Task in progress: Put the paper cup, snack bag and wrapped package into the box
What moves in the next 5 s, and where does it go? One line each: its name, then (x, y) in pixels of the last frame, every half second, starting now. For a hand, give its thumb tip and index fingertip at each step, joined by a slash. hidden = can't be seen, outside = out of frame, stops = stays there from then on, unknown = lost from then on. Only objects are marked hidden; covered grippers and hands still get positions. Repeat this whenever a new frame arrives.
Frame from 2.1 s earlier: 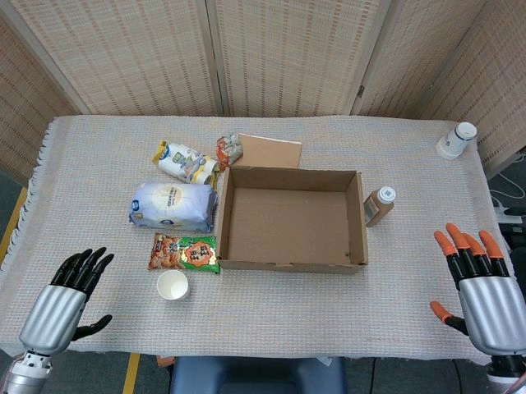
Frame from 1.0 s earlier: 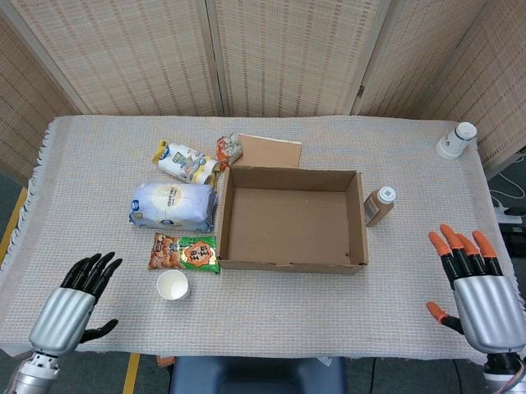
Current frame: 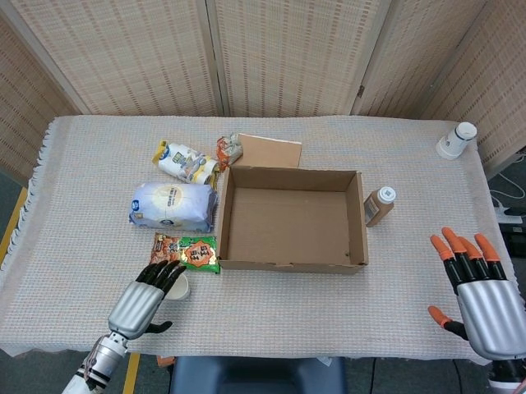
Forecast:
white paper cup: (173, 286) (173, 286) (173, 286) (172, 288) (171, 279) (204, 249) (257, 239) (278, 242) (290, 243) (281, 237) (279, 236)
left robot hand: (171, 323)/(186, 267) (175, 314)/(188, 260) (176, 309)/(187, 261) (175, 303)/(182, 272) (174, 291)/(182, 262) (203, 262)/(216, 230) (252, 248)/(271, 207) (243, 247)/(267, 193) (186, 255)/(207, 202) (163, 276)/(180, 228) (166, 275)/(178, 230)
right robot hand: (430, 308)/(432, 236) (431, 305)/(434, 234) (432, 303)/(435, 233) (434, 302)/(438, 230) (434, 301)/(438, 230) (433, 301)/(438, 229) (435, 297)/(440, 226) (435, 294)/(440, 223) (429, 298)/(431, 228) stops

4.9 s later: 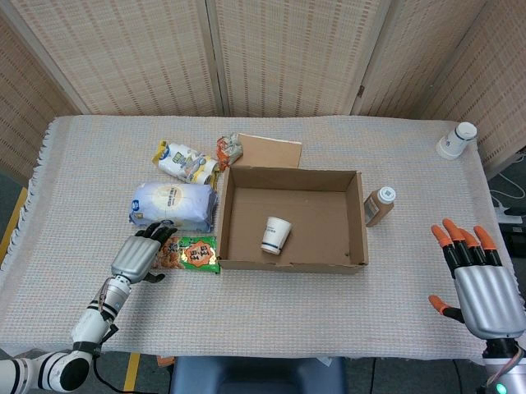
white paper cup: (276, 235) (292, 241) (290, 242) (281, 237) (285, 238) (290, 241) (287, 239) (281, 237) stops
green and orange snack bag: (184, 253) (184, 253) (184, 253) (185, 253) (182, 240) (200, 211) (261, 218) (290, 233) (294, 236) stops
left robot hand: (164, 275)/(177, 229) (173, 277)/(186, 234) (174, 273)/(183, 237) (174, 268)/(179, 242) (166, 258)/(172, 234) (178, 231)/(186, 206) (239, 237)/(247, 212) (275, 237)/(292, 188) (244, 219)/(259, 166) (180, 218)/(198, 163) (169, 231)/(188, 181)

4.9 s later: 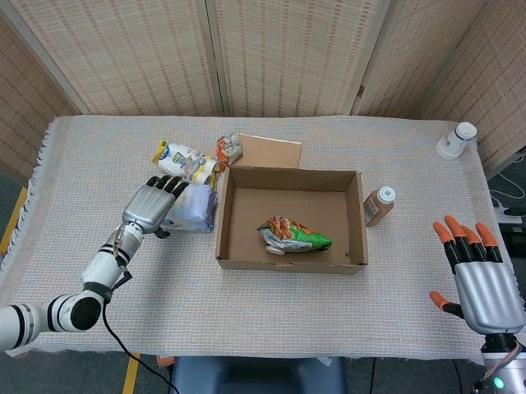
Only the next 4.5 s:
green and orange snack bag: (294, 236) (294, 236) (294, 236) (294, 236) (294, 236) (294, 236) (294, 236) (294, 240) (294, 246) (293, 250)
light blue wrapped package: (173, 206) (173, 206) (173, 206) (174, 206) (170, 196) (186, 164) (264, 175) (292, 202) stops
left robot hand: (168, 234)/(188, 183) (171, 224)/(185, 176) (165, 226)/(176, 179) (162, 222)/(171, 178) (155, 210)/(162, 171) (164, 181)/(173, 140) (235, 191)/(250, 148) (269, 207)/(293, 151) (219, 195)/(236, 132) (178, 185)/(188, 119)

